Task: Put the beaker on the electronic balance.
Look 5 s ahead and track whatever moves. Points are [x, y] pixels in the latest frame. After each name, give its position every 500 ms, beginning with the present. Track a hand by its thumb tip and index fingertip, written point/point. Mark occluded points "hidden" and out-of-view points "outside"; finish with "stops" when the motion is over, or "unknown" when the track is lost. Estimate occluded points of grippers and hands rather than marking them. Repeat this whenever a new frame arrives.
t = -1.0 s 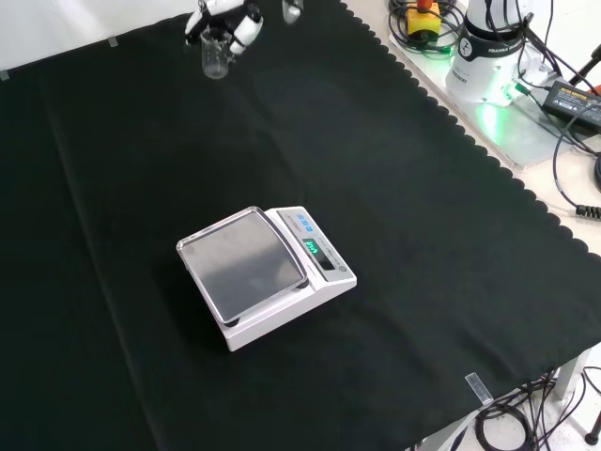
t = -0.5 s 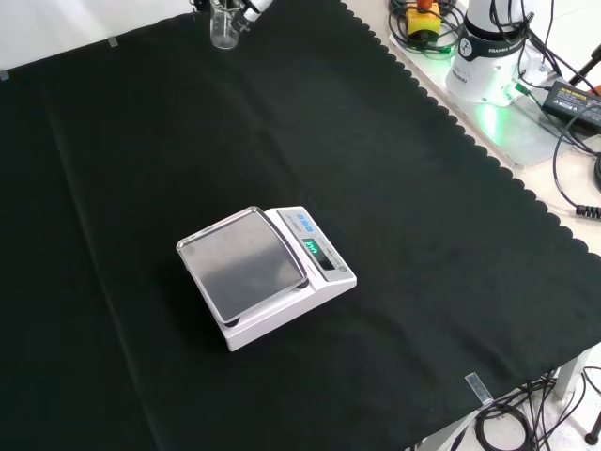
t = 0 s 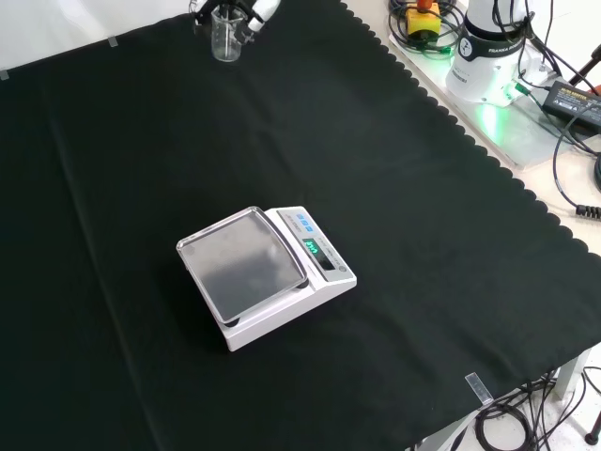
clear glass beaker: [226, 33] [223, 63] [223, 118] [226, 167] [237, 196] [249, 225] [243, 240] [234, 248] stops
five-fingered robot hand: [242, 39]/[208, 28] [241, 68]/[203, 58] [243, 119]/[204, 118] [247, 167]/[207, 172] [258, 197]/[218, 207] [269, 227]/[229, 242] [261, 241]/[222, 256] [251, 252]/[212, 266] stops

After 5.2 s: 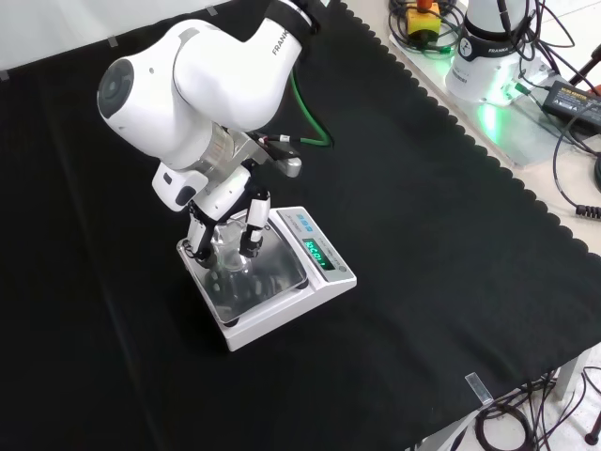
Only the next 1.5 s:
five-fingered robot hand: [248, 253]/[209, 264] [249, 259]/[210, 270] [254, 258]/[199, 264] [255, 241]/[191, 242]

